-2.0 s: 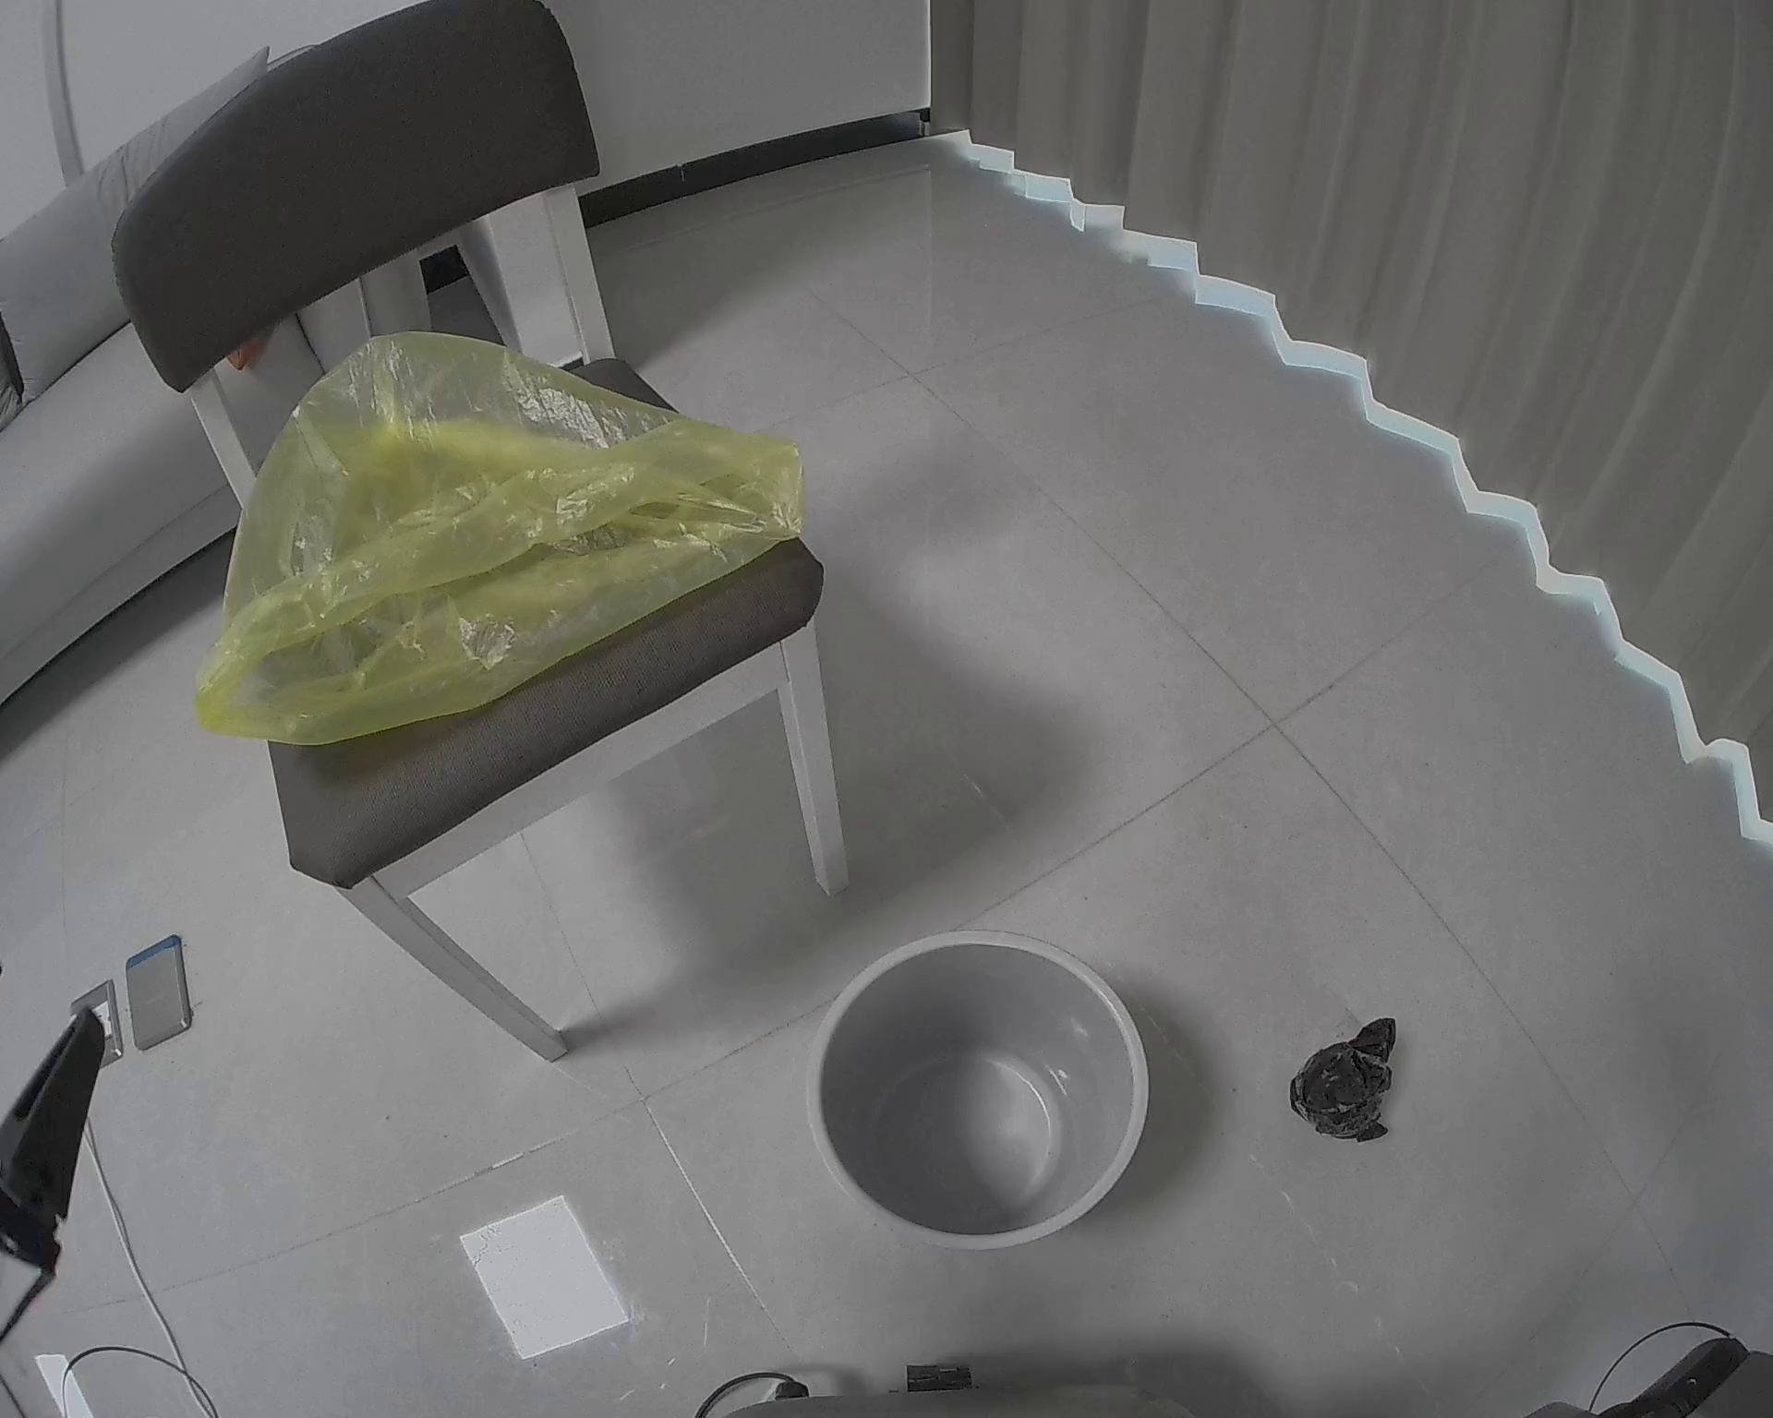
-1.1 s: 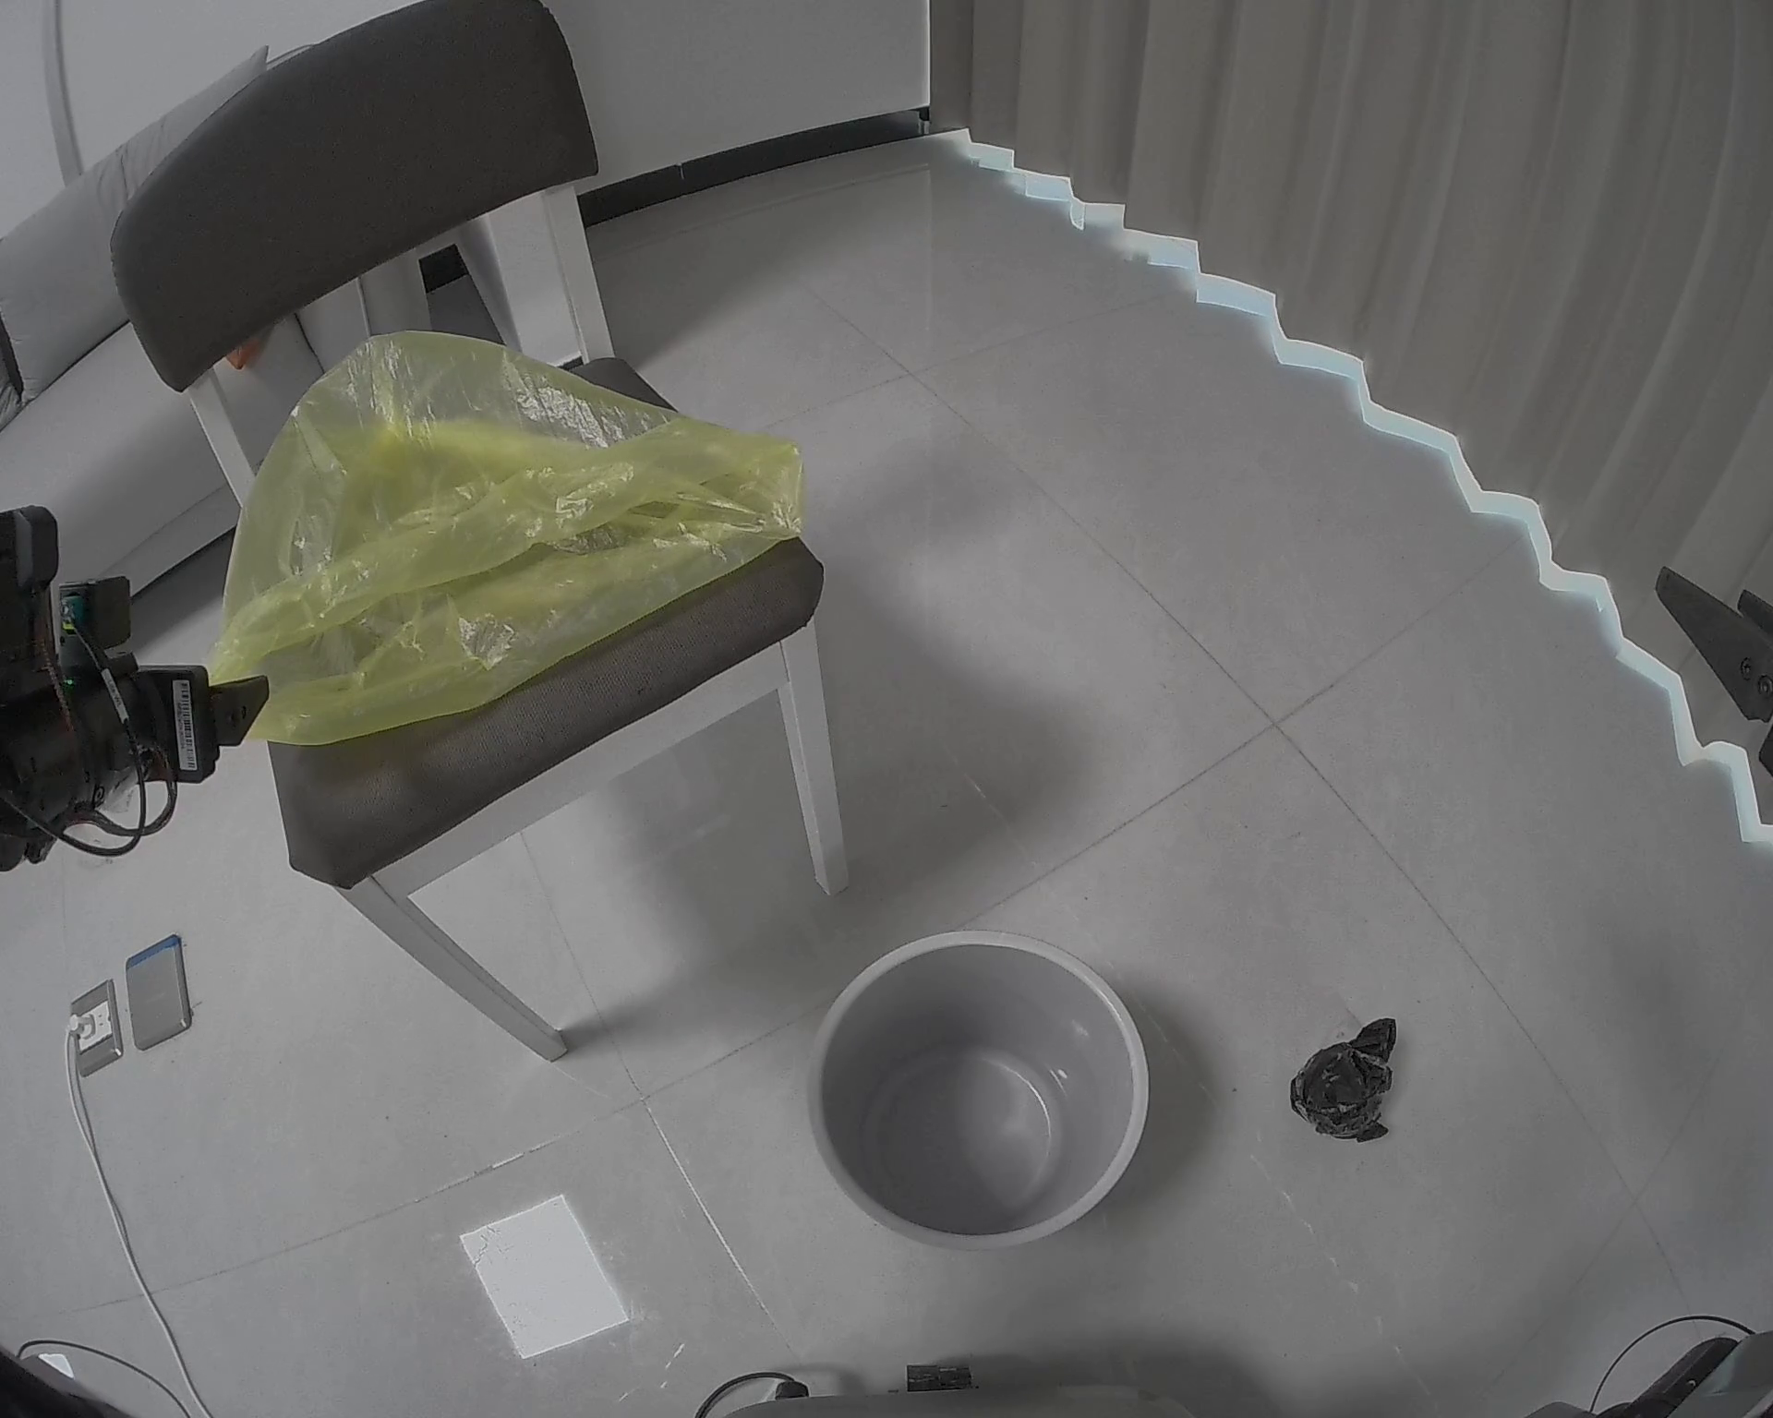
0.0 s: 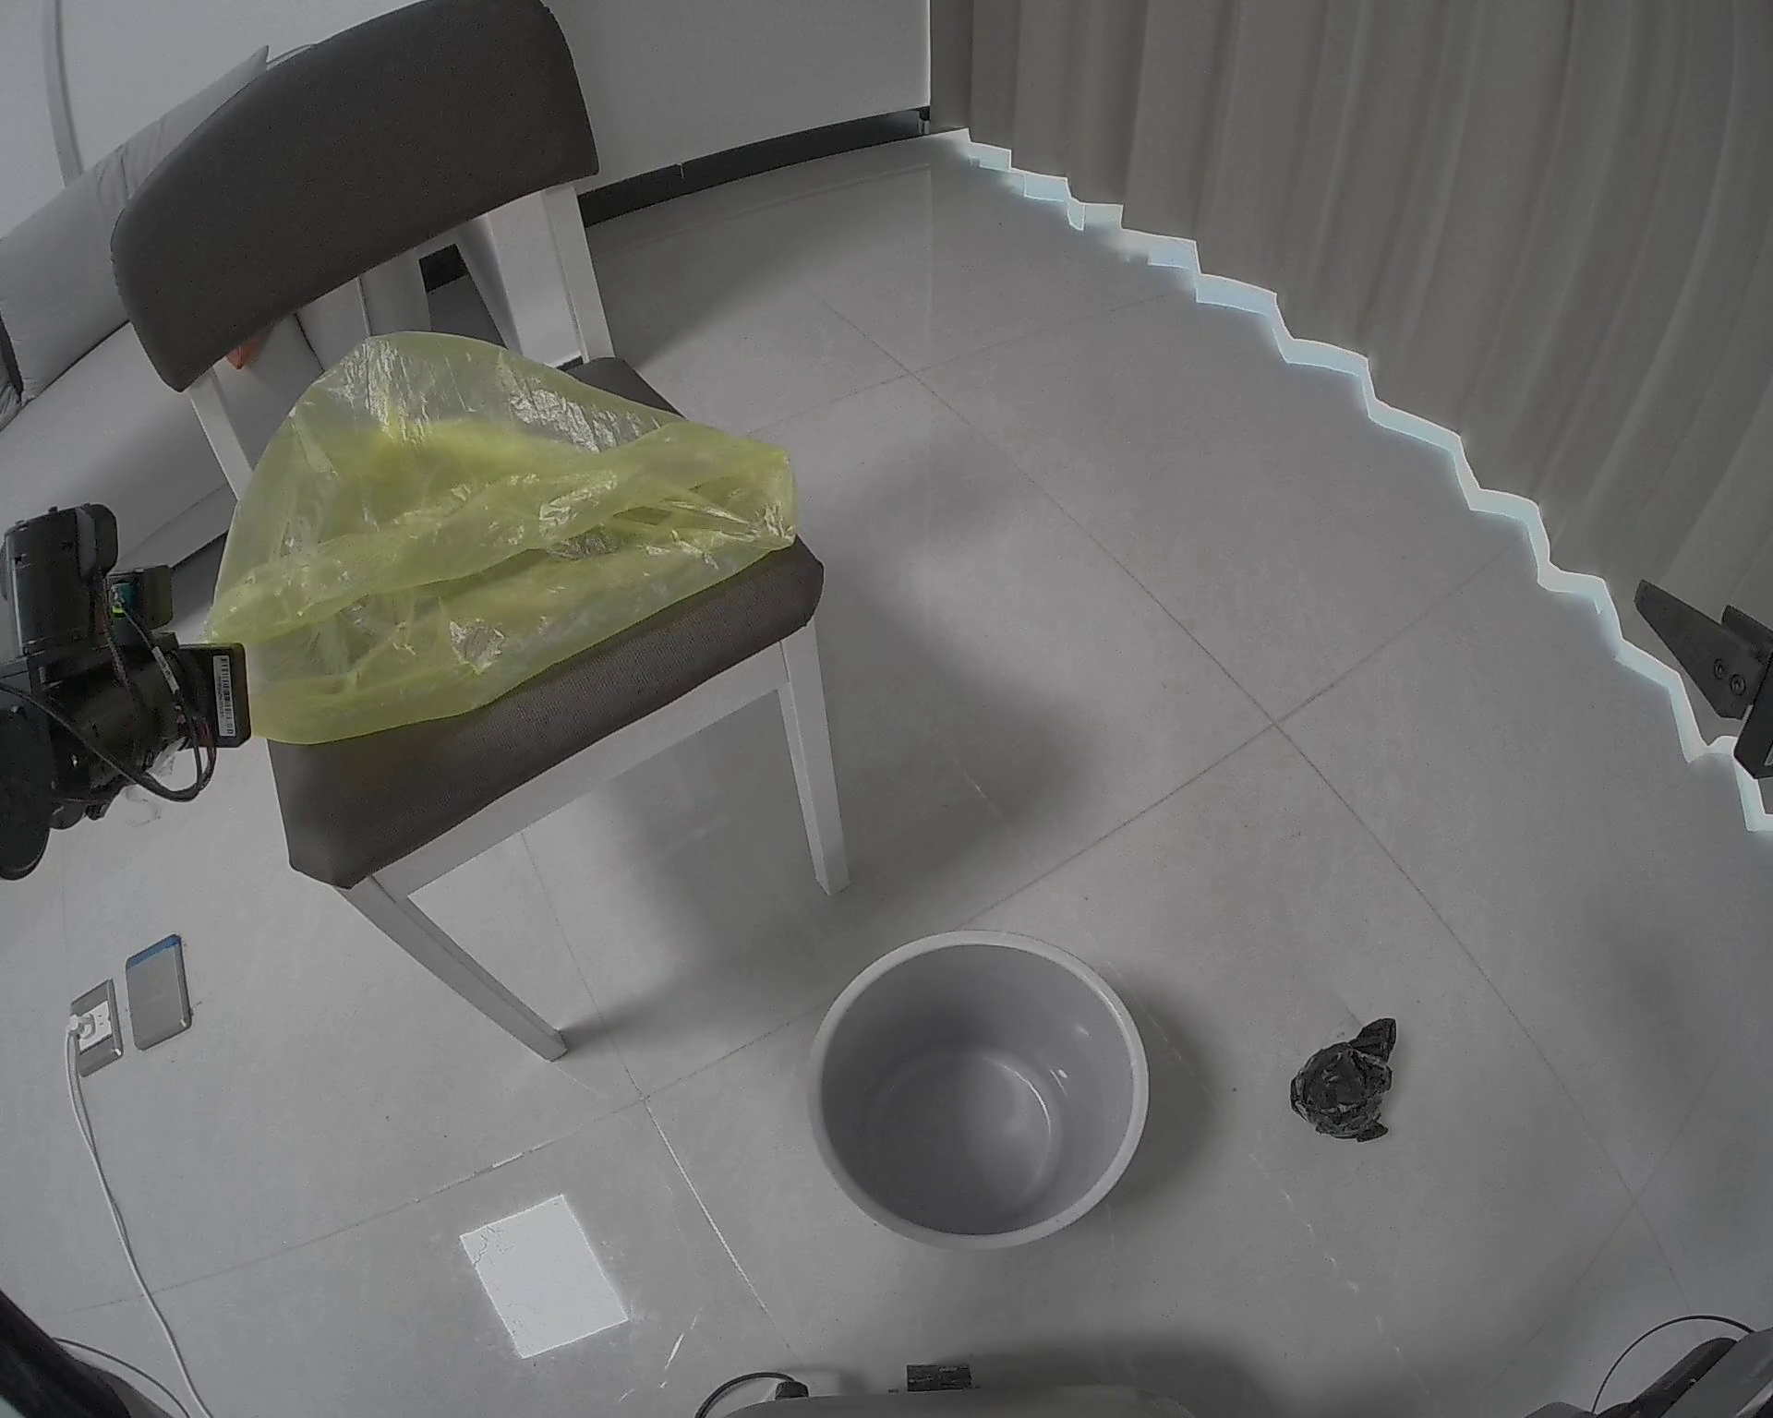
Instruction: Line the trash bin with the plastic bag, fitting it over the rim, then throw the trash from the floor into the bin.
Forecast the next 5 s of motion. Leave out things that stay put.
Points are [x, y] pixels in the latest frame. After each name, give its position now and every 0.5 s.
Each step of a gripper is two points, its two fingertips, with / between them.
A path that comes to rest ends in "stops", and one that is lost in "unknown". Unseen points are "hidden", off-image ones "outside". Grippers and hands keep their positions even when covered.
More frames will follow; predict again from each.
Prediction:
yellow plastic bag: [474, 532] [522, 490] [633, 528] [760, 585] [886, 642] [916, 610] [940, 622] [955, 701] [970, 781] [983, 978] [1003, 1025]
robot's left gripper: [222, 672]/[229, 672] [344, 494]/[351, 496] [324, 175]/[331, 176] [512, 417]/[520, 429] [613, 418]/[623, 431] [693, 288]/[704, 299] [715, 264]/[727, 274] [727, 282]/[740, 291] [678, 652]/[690, 656] [756, 891]/[766, 893] [826, 954]/[835, 954]
robot's right gripper: [1646, 586]/[1727, 614] [1630, 542]/[1713, 562] [1583, 481]/[1665, 493] [1496, 508]/[1582, 507] [1391, 557]/[1491, 543] [1357, 723]/[1462, 677] [1345, 802]/[1450, 746] [1399, 784]/[1404, 781] [1371, 842]/[1376, 840] [1329, 937]/[1334, 934] [1252, 971]/[1258, 968]

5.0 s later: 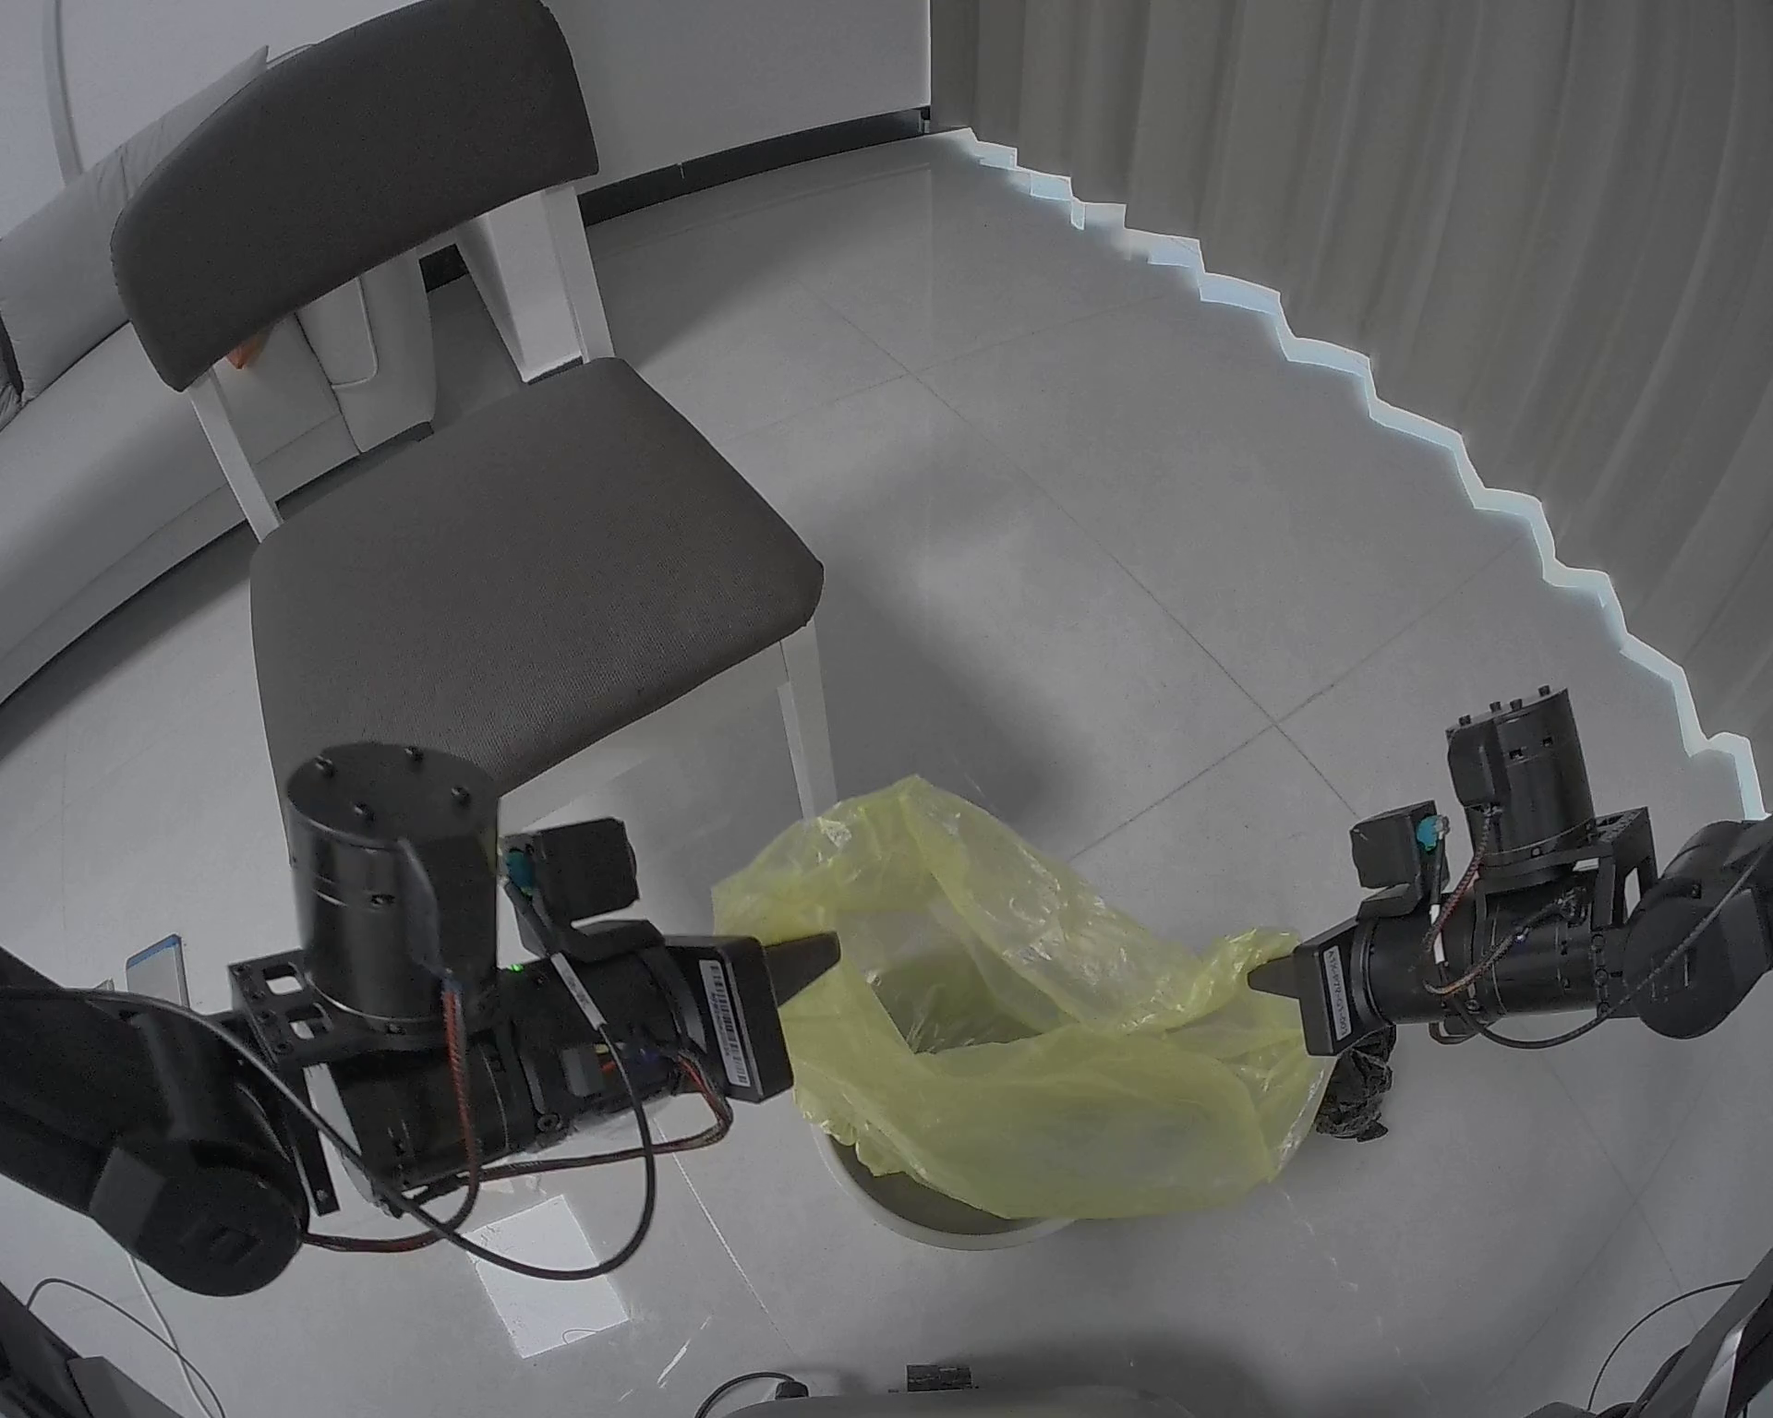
yellow plastic bag: [1003, 1025] [1003, 1039] [997, 1100] [981, 1116] [971, 1137] [977, 1134] [985, 1141] [979, 1140] [968, 1137] [969, 1121] [977, 1097]
robot's left gripper: [826, 954]/[835, 954] [844, 1015]/[852, 1015] [832, 1103]/[839, 1103] [814, 1117]/[820, 1117] [801, 1185]/[807, 1186] [810, 1158]/[816, 1159] [822, 1180]/[828, 1181] [784, 1170]/[869, 1194] [762, 1168]/[885, 1203] [767, 1162]/[891, 1198] [768, 1142]/[891, 1173]
robot's right gripper: [1252, 971]/[1258, 968] [1214, 1013]/[1219, 1010] [1201, 1081]/[1207, 1078] [1186, 1104]/[1191, 1101] [1137, 1135]/[1235, 1081] [1150, 1092]/[1257, 1026] [1153, 1115]/[1257, 1036] [1129, 1107]/[1232, 1022] [983, 1101]/[1076, 981] [942, 1128]/[1019, 1008] [1017, 1025]/[1021, 1019]

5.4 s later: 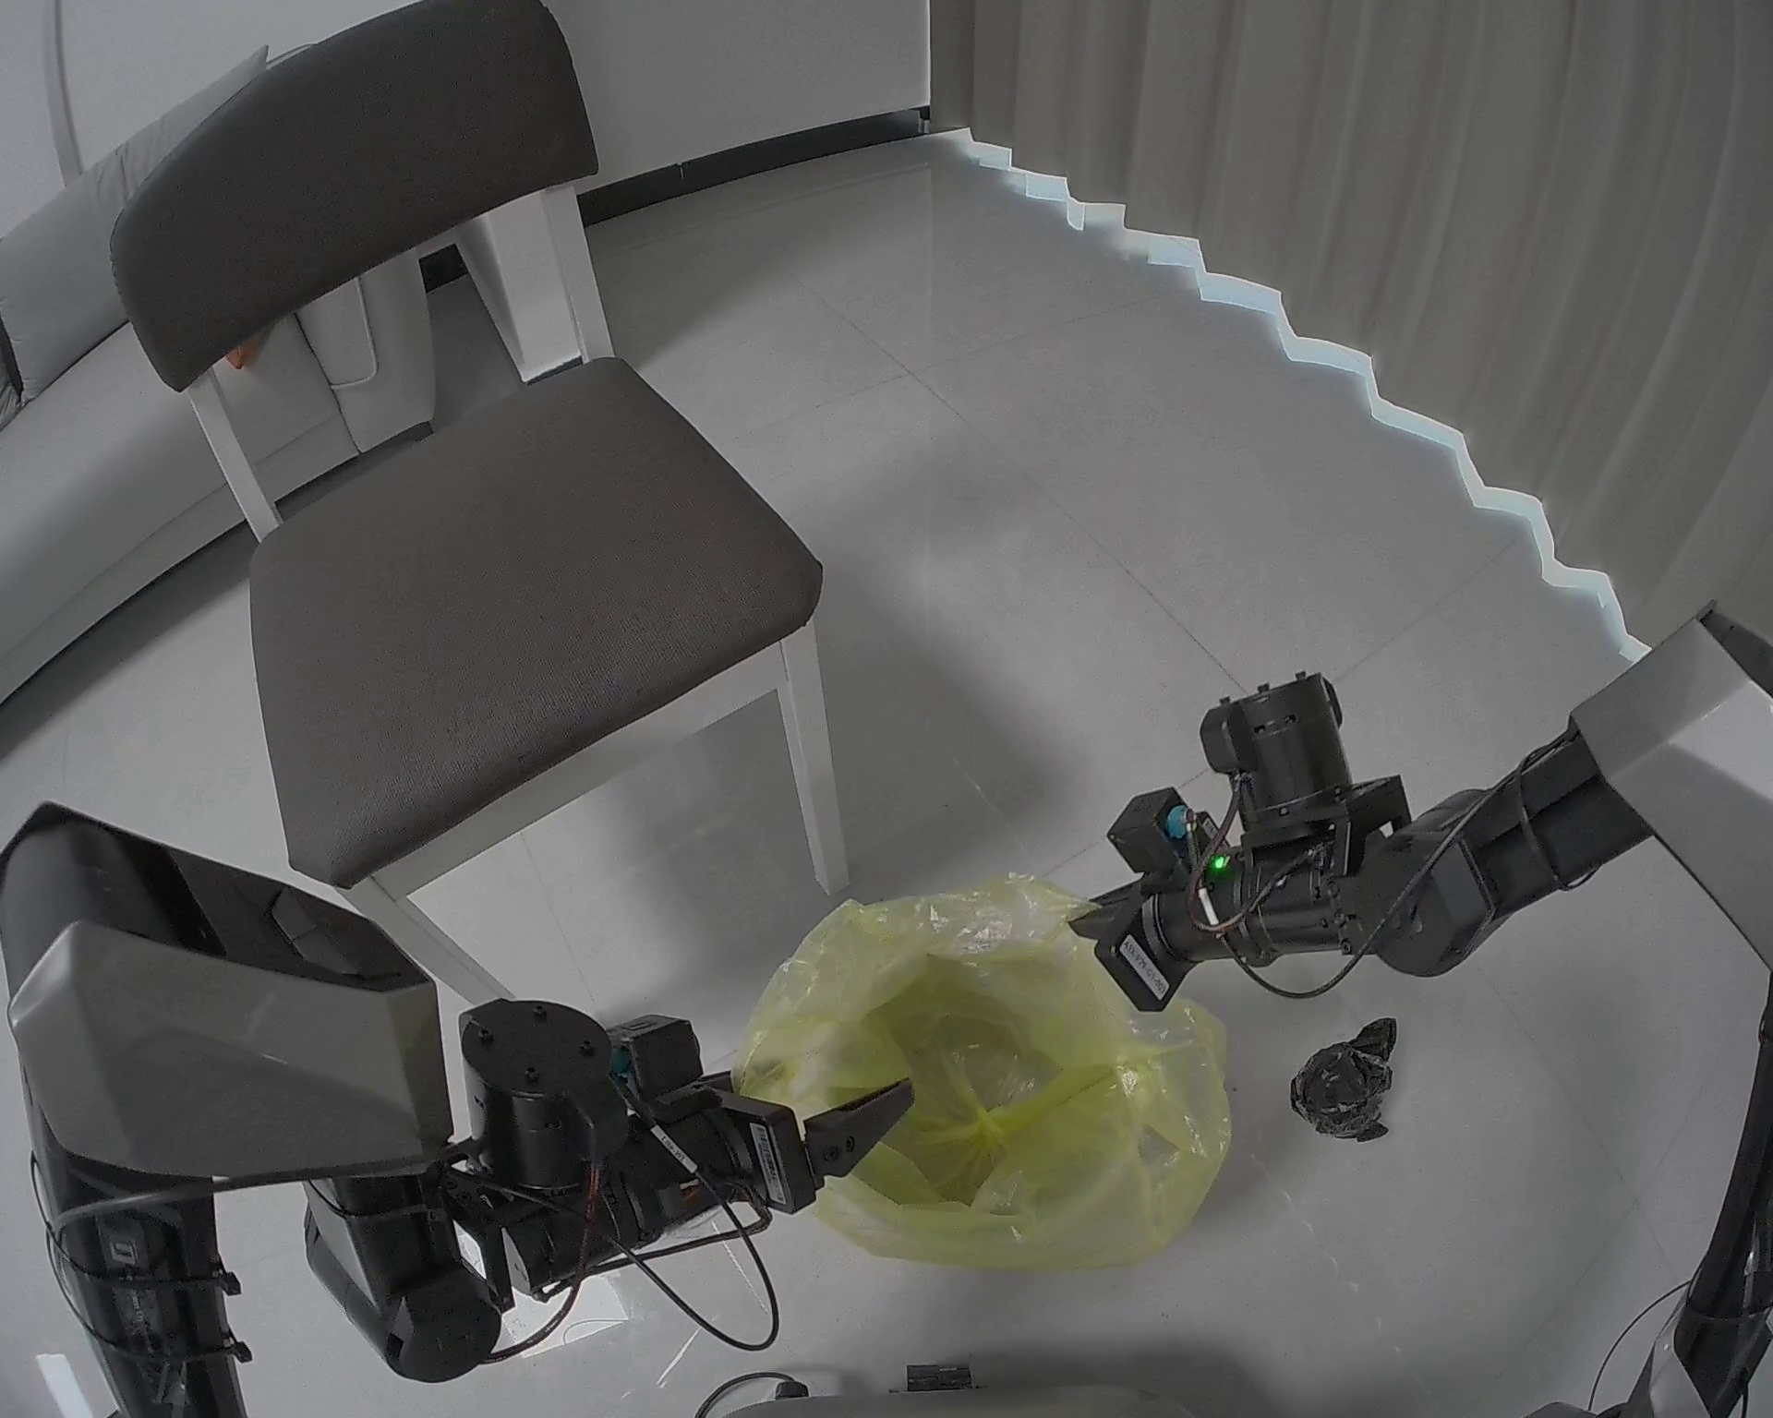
robot's left gripper: [783, 1075]/[907, 1099] [769, 1053]/[889, 1070] [794, 1057]/[911, 1073] [774, 1012]/[889, 1020] [779, 974]/[893, 977] [764, 960]/[878, 961] [752, 959]/[866, 959] [745, 988]/[861, 995] [712, 1025]/[828, 1036] [711, 1044]/[827, 1056] [711, 1046]/[826, 1059]
robot's right gripper: [1073, 922]/[1077, 917] [1083, 852]/[1087, 847] [1092, 877]/[1096, 873] [1086, 886]/[1089, 882] [1116, 853]/[1120, 849] [1077, 898]/[1130, 846] [1113, 875]/[1205, 800] [1119, 1048]/[1215, 965] [1198, 1073]/[1203, 1069] [1259, 1082]/[1264, 1077] [1221, 1072]/[1227, 1067]

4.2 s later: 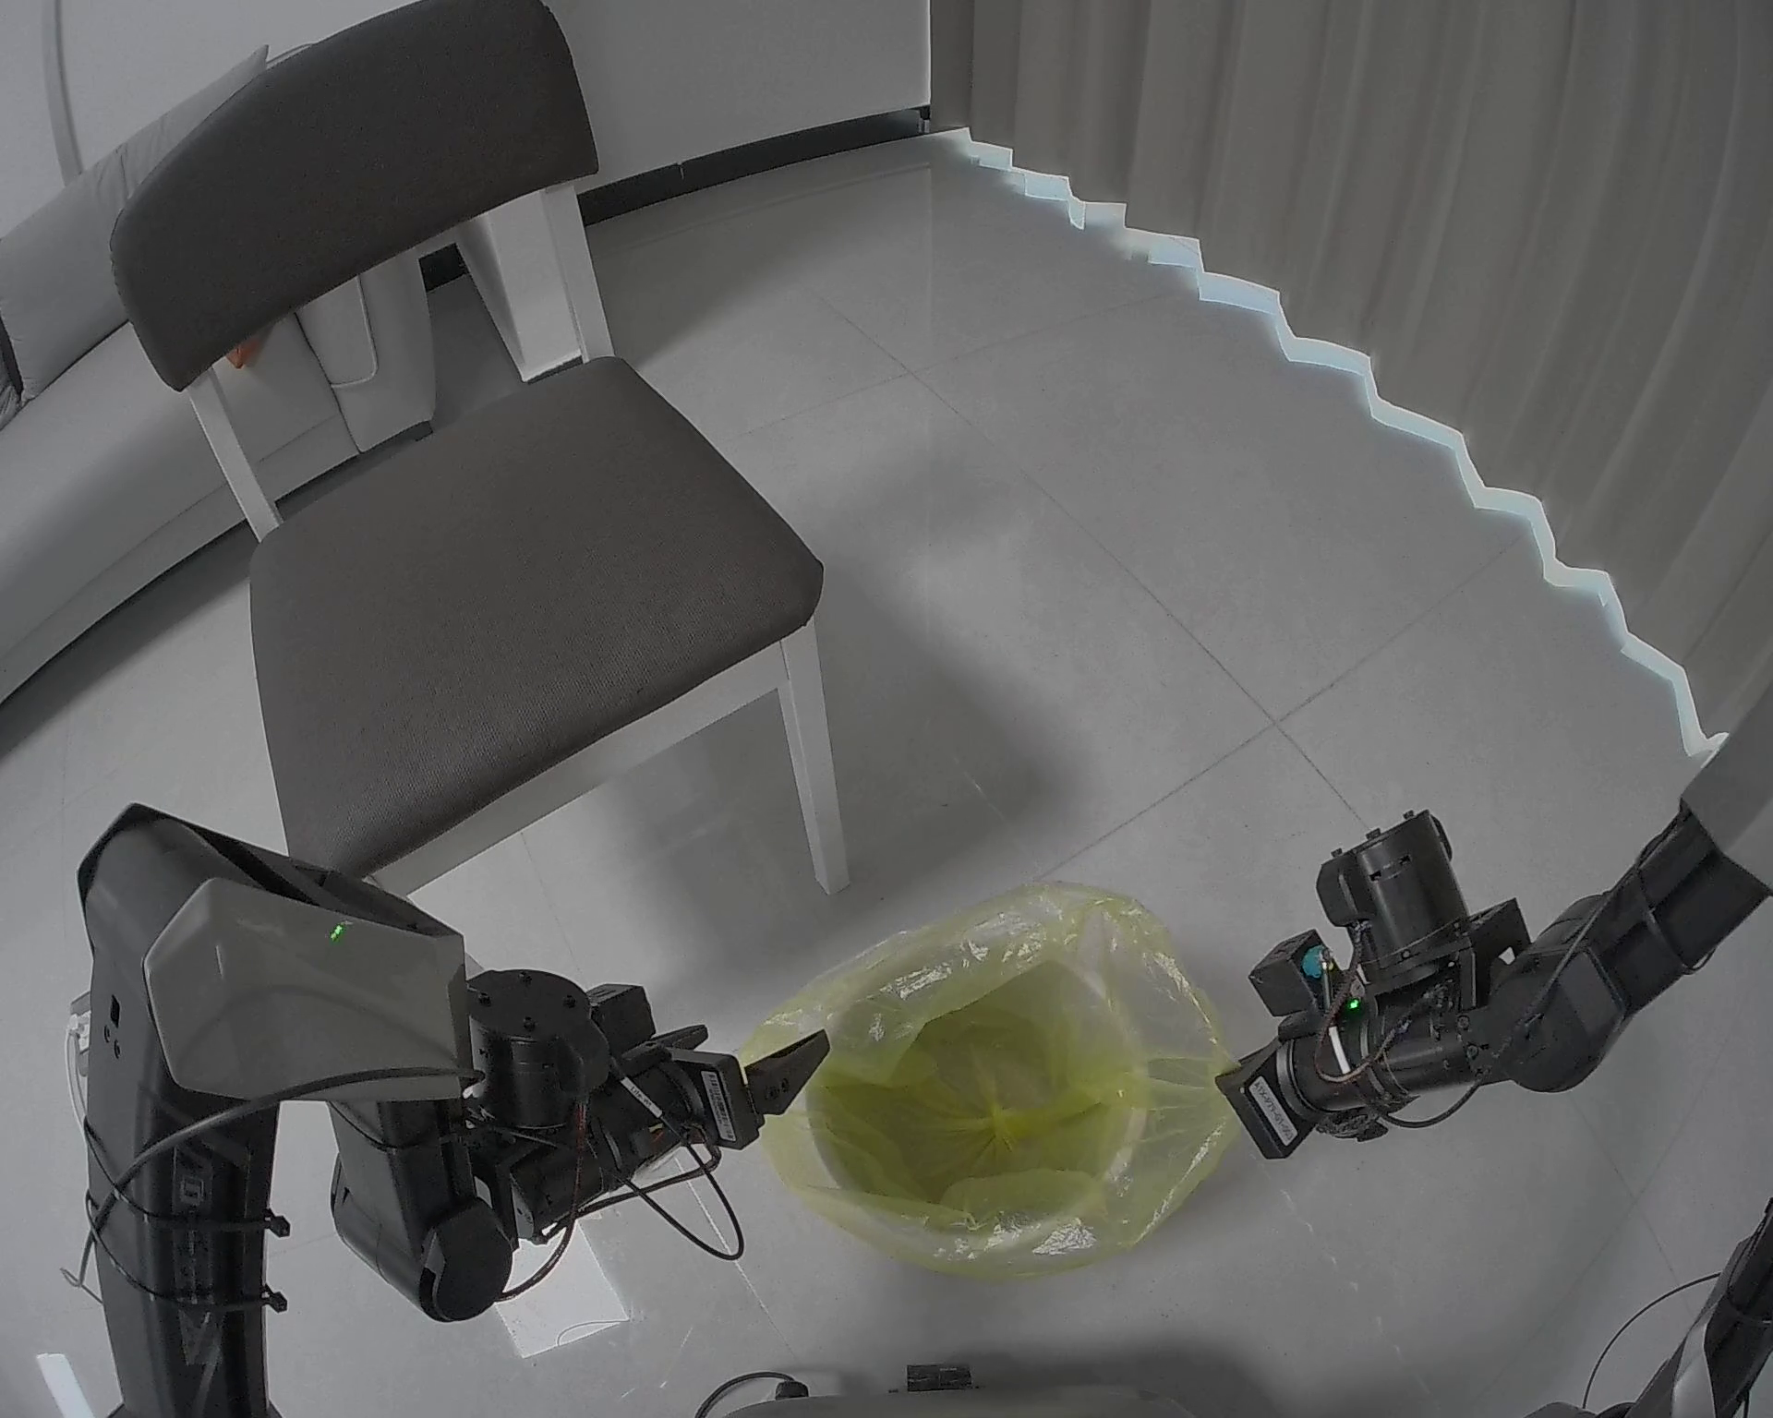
robot's left gripper: [708, 1035]/[824, 1047] [712, 1047]/[828, 1059] [709, 1050]/[825, 1063] [704, 1051]/[818, 1063] [699, 1048]/[815, 1082] [779, 1025]/[794, 1029] [774, 953]/[781, 954] [786, 974]/[791, 974] [783, 1009]/[818, 1012] [726, 972]/[844, 980] [716, 955]/[836, 963]
robot's right gripper: [1222, 1079]/[1228, 1074] [1257, 1080]/[1262, 1075] [1204, 1060]/[1209, 1056] [1170, 1102]/[1254, 1036] [1169, 1046]/[1272, 950] [1162, 1066]/[1266, 960] [1171, 1069]/[1275, 962] [1131, 1101]/[1234, 985] [1009, 1203]/[1103, 1074] [965, 1280]/[1043, 1153] [956, 1264]/[1010, 1174]

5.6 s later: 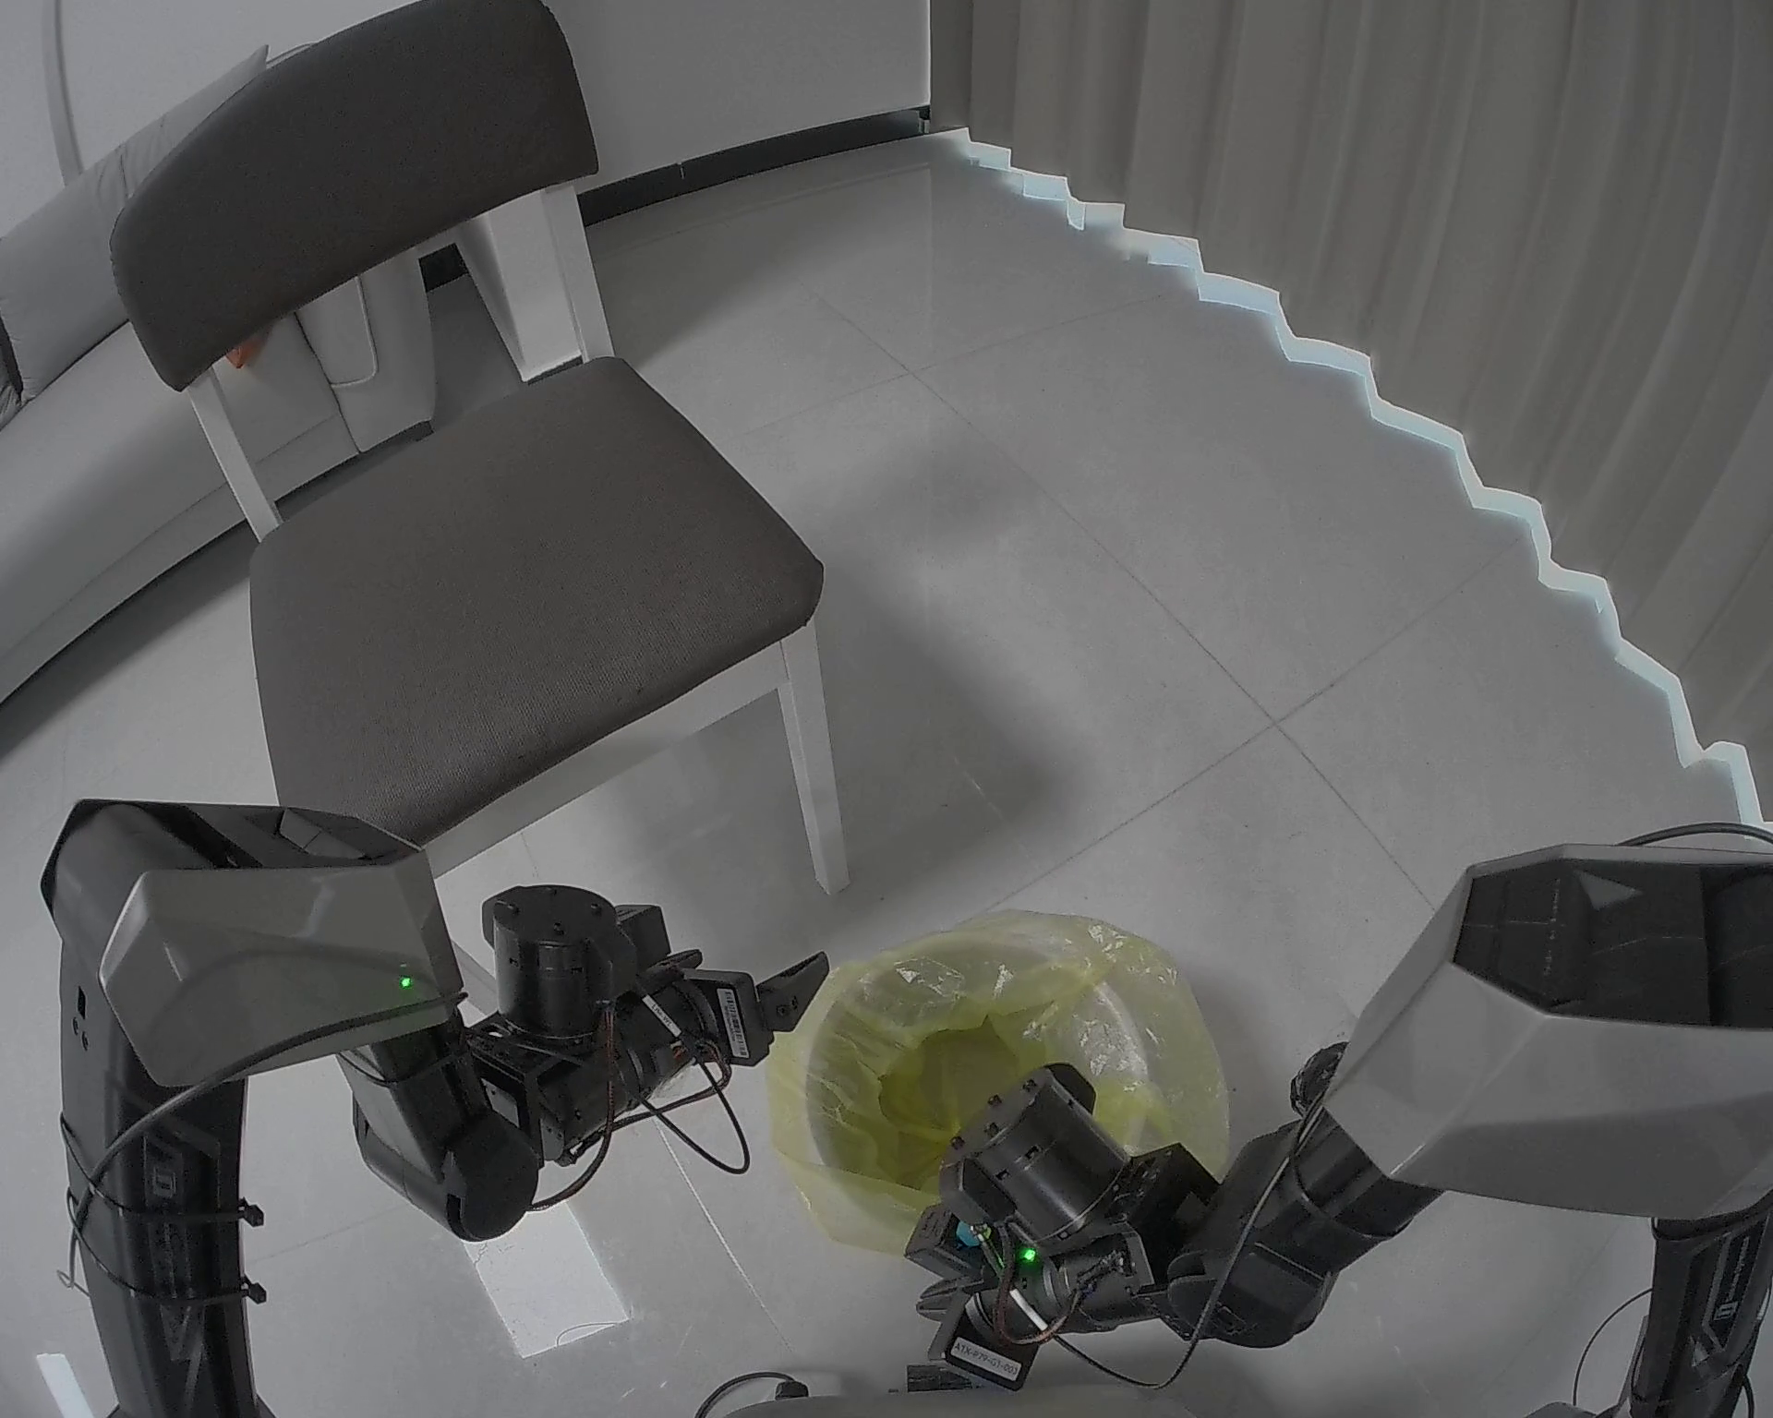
robot's left gripper: [703, 960]/[823, 969] [702, 965]/[821, 973] [699, 968]/[819, 977] [697, 974]/[817, 983] [693, 979]/[813, 988] [698, 982]/[818, 992] [693, 1018]/[815, 1038] [684, 976]/[798, 992] [692, 991]/[803, 1005] [696, 995]/[808, 1006] [705, 1021]/[816, 1034]
robot's right gripper: [927, 1304]/[930, 1297] [912, 1270]/[960, 1188] [897, 1276]/[967, 1162] [926, 1246]/[929, 1240] [886, 1289]/[890, 1283] [860, 1323]/[925, 1219] [882, 1268]/[977, 1137] [1040, 1077]/[1153, 973] [1127, 1022]/[1230, 948] [1144, 1007]/[1239, 947] [1130, 1046]/[1219, 985]

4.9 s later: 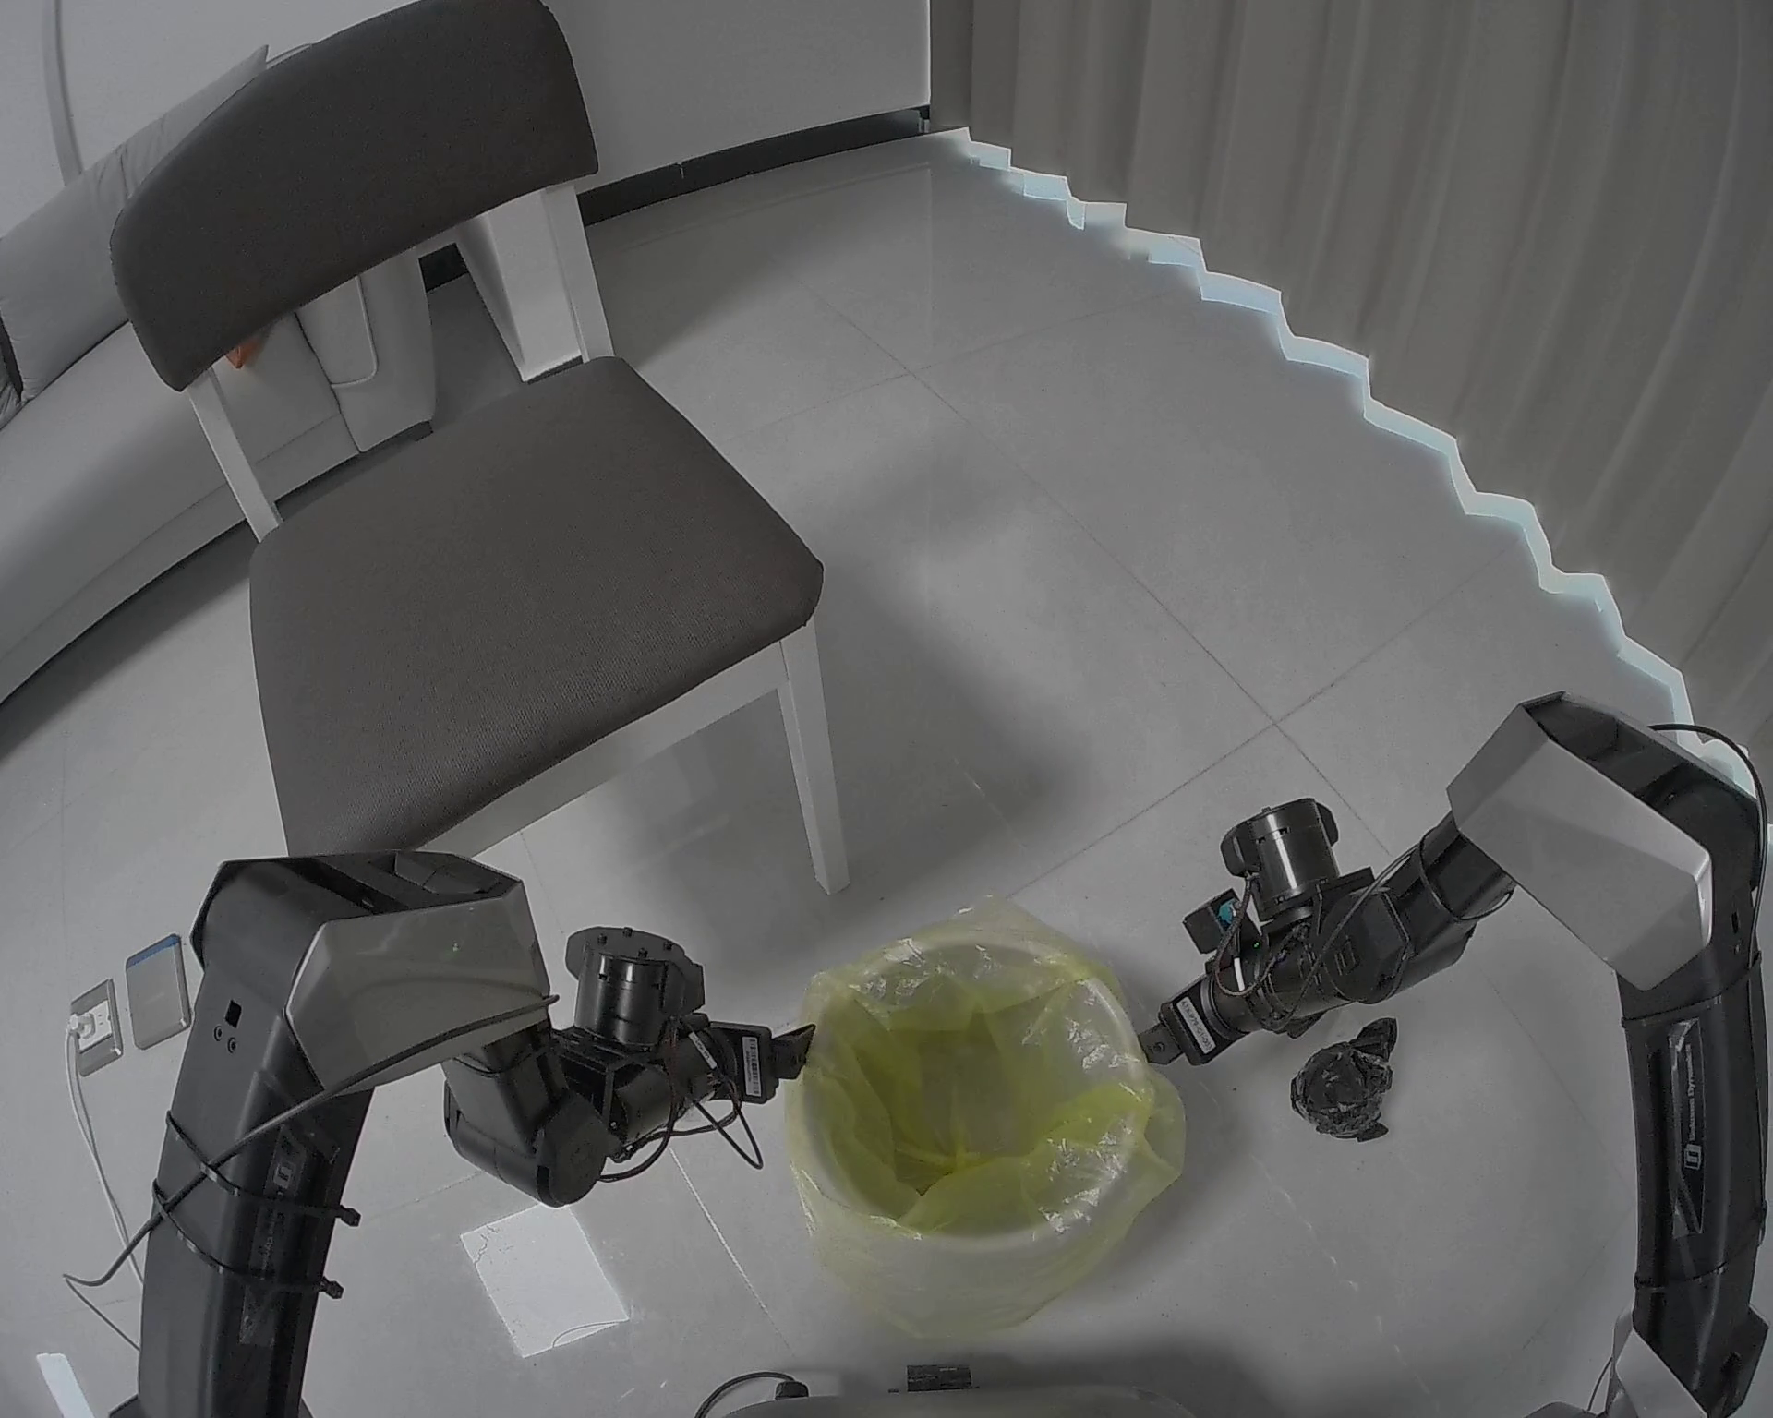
robot's left gripper: [702, 1025]/[813, 1039] [663, 1013]/[774, 1023] [635, 1034]/[748, 1050] [691, 1115]/[807, 1148] [697, 1141]/[812, 1176] [684, 1137]/[796, 1174] [684, 1124]/[794, 1162] [692, 1111]/[802, 1153] [694, 1104]/[806, 1146] [688, 1095]/[800, 1136] [677, 1108]/[789, 1150]
robot's right gripper: [1131, 1044]/[1221, 983] [1180, 1052]/[1264, 984] [1208, 1069]/[1296, 993] [1117, 1167]/[1205, 1072] [1113, 1217]/[1195, 1121] [1102, 1194]/[1178, 1099] [1129, 1182]/[1207, 1086] [1223, 1074]/[1306, 984] [1140, 1068]/[1220, 987] [1159, 1085]/[1238, 1006] [1310, 1057]/[1390, 983]

